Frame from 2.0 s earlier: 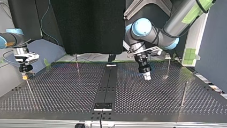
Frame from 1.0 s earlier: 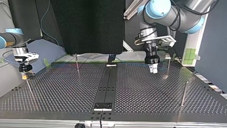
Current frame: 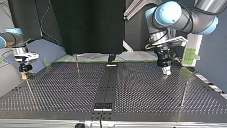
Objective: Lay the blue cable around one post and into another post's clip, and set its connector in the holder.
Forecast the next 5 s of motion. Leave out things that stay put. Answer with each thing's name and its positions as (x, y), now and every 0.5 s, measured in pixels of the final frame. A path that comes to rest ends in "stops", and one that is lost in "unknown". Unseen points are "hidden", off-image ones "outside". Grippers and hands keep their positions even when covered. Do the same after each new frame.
blue cable: (110, 55) (114, 60) (118, 62) (121, 64) (125, 66) (126, 68) (131, 72) (134, 75) (132, 75) stops
robot's left gripper: (167, 73) (175, 78) (183, 81) (191, 83) (199, 87) (201, 91) (210, 97) (218, 101) (211, 100) (213, 99) (209, 97)

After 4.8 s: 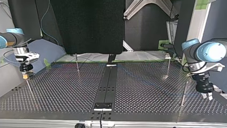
robot's left gripper: (208, 98) (207, 96) (201, 93) (193, 89) (189, 90) (199, 92) (196, 91) (193, 90) (190, 87) (186, 83) (180, 75)

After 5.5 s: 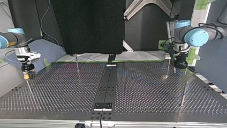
blue cable: (135, 77) (137, 76) (138, 75) stops
robot's left gripper: (181, 72) (175, 63) (176, 62) (182, 58) (187, 55) (182, 55) (171, 56) (157, 53) (144, 44) (137, 39) (137, 39)

